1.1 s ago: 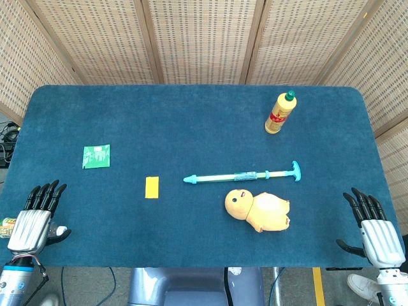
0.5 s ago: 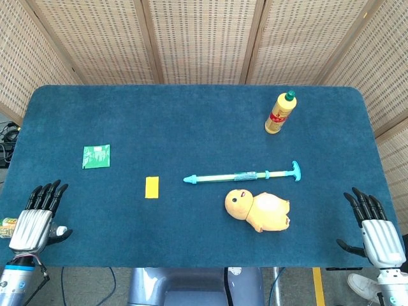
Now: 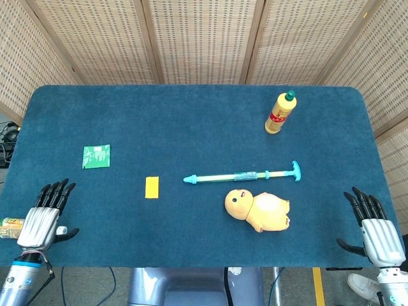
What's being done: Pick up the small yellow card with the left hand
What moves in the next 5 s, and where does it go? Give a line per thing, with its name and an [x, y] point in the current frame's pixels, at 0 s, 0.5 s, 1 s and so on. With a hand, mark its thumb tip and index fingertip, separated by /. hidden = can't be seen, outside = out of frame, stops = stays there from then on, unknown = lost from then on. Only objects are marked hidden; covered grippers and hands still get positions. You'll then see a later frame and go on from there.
left robot hand: [78, 229]/[75, 184] [105, 219]/[106, 177] [132, 206]/[139, 171] [146, 201]/[153, 168] [150, 199]/[157, 167] [152, 193]/[159, 168] [150, 191]/[159, 167] [148, 197]/[155, 178] [149, 196]/[154, 182] [150, 196]/[153, 184] [151, 195]/[151, 190]

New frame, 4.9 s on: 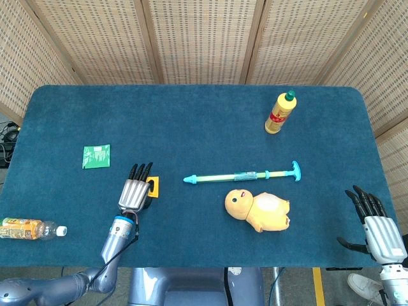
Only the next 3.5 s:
small yellow card: [152, 187] [152, 187] [152, 186] [152, 182] [152, 176] [159, 170] [155, 195] [157, 219]
left robot hand: [151, 195]/[152, 190] [150, 194]/[149, 193] [150, 193]/[150, 191] [149, 186]/[149, 183] [148, 175]/[148, 171] [153, 171]/[152, 168] [146, 197]/[146, 194] [148, 221]/[148, 217]

